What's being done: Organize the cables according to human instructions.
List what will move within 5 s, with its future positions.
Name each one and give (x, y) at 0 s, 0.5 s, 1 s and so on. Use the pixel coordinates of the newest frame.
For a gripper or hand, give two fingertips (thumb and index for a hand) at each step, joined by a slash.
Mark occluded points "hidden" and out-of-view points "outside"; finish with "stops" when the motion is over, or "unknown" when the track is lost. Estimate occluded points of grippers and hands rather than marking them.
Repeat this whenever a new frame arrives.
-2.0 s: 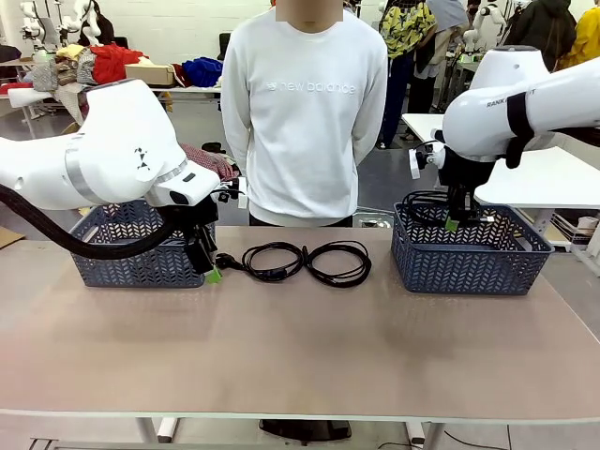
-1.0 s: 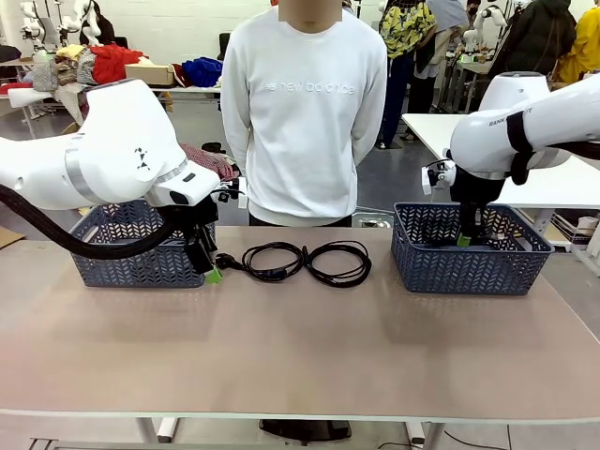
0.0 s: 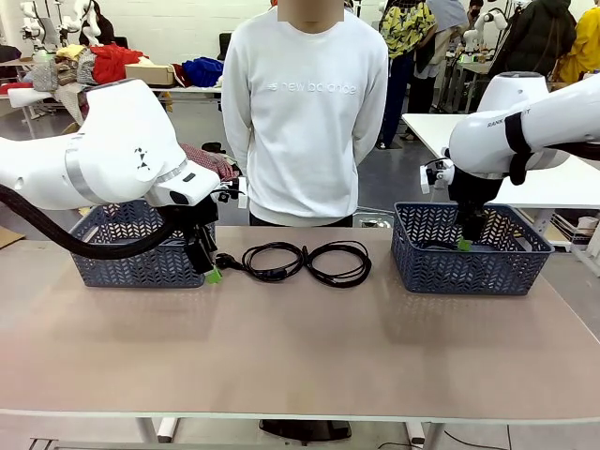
robot's right gripper: (460, 226)/(462, 248) (460, 225)/(462, 248) (451, 215)/(450, 236) (441, 200)/(436, 221) (431, 222)/(425, 246) (409, 241)/(403, 265) (407, 246)/(402, 270) stops

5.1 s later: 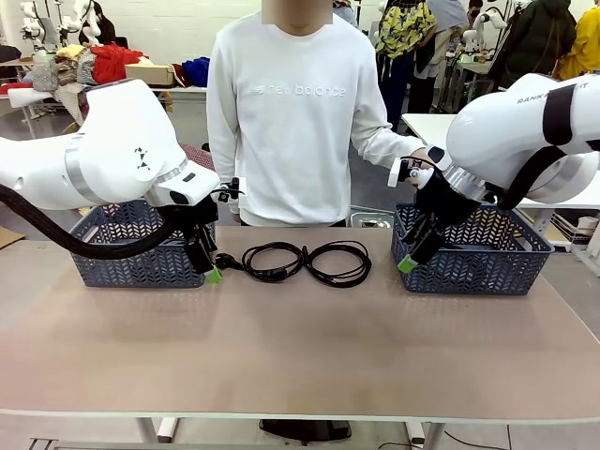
hand on the left: (239, 220)/(236, 223) (247, 219)/(244, 222) (250, 218)/(247, 221) stops
robot's right gripper: (407, 246)/(402, 270) (387, 240)/(382, 262) (362, 240)/(351, 257) (352, 245)/(339, 262) (351, 245)/(338, 262) (350, 246)/(337, 263) (336, 254)/(318, 270) (330, 256)/(310, 271) (325, 262)/(305, 276) (327, 264)/(306, 278) (327, 266)/(307, 280)

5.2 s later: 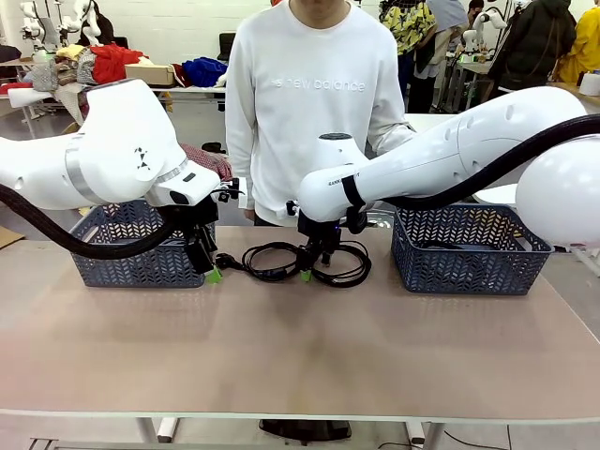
coiled black cable: (337, 263) (336, 260) (336, 257) (341, 242) (354, 219) (366, 210) (387, 206) (420, 210) (453, 215) (465, 219) (461, 228)
hand on the right: (435, 186)/(455, 203) (428, 178)/(447, 195) (424, 173)/(442, 190) outside outside outside outside outside outside outside outside
robot's right gripper: (325, 268)/(308, 279) (319, 269)/(313, 273) (319, 270)/(316, 272) (328, 259)/(325, 260) (332, 228)/(330, 230) (353, 223)/(353, 225) (396, 225)/(396, 227) (441, 231)/(441, 233) (469, 234)/(469, 236) (464, 234)/(464, 237) (463, 229)/(464, 241)

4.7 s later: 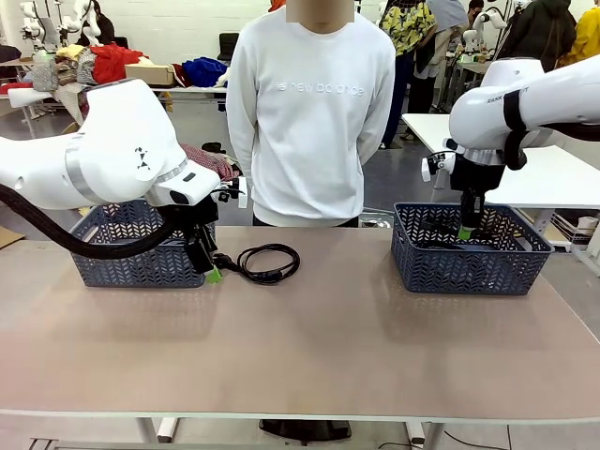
coiled black cable: (463, 221) (459, 232) (455, 242) (453, 248) stops
hand on the left: outside outside outside outside outside outside outside (255, 219)/(251, 223) (251, 222)/(245, 226) (203, 171)/(187, 187) (193, 177)/(177, 198)
robot's right gripper: (463, 233)/(463, 240) (463, 225)/(464, 240) (463, 219)/(463, 237) (461, 222)/(461, 240) (451, 219)/(449, 236) (426, 213)/(415, 229) (405, 233)/(393, 254) (389, 257)/(376, 279) stops

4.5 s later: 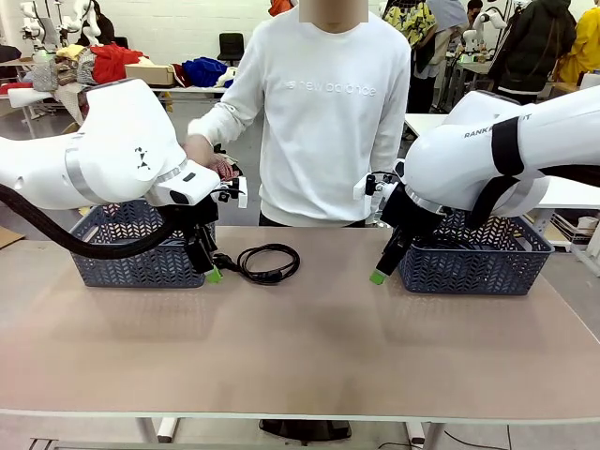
hand on the left: (203, 171)/(187, 187) (193, 177)/(177, 198) (183, 184)/(166, 209) (184, 188)/(167, 213) (183, 189)/(166, 215) (183, 188)/(167, 213) stops
robot's left gripper: (216, 279)/(214, 251) (216, 279)/(214, 251) (216, 279)/(214, 251) (216, 278)/(218, 248) (237, 269)/(250, 239) (242, 271)/(259, 244) (245, 271)/(262, 245) (242, 277)/(261, 251) (241, 282)/(263, 260) (238, 285)/(261, 264) (242, 284)/(257, 270)

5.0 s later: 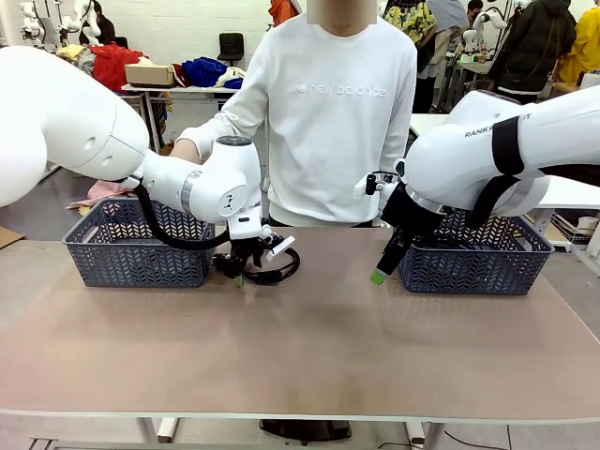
black power cord with plug: (261, 264) (259, 264) (258, 263) (256, 235) (255, 207) (238, 190) (199, 188) (169, 199) (159, 213) (159, 225) (157, 238)
hand on the left: (187, 186)/(170, 210) (191, 179)/(174, 202) (195, 172)/(179, 194) (222, 192)/(210, 207) (249, 212)/(242, 221) (263, 224)/(259, 229) (259, 223)/(255, 228) outside outside outside outside
robot's left gripper: (242, 284)/(257, 270) (247, 279)/(252, 274) (247, 278)/(251, 275) (250, 262)/(254, 258) (249, 222)/(253, 219) (242, 195)/(245, 192) (201, 193)/(204, 189) (157, 211)/(160, 207) (154, 226)/(157, 222) (150, 237)/(159, 223) (144, 238)/(159, 212)

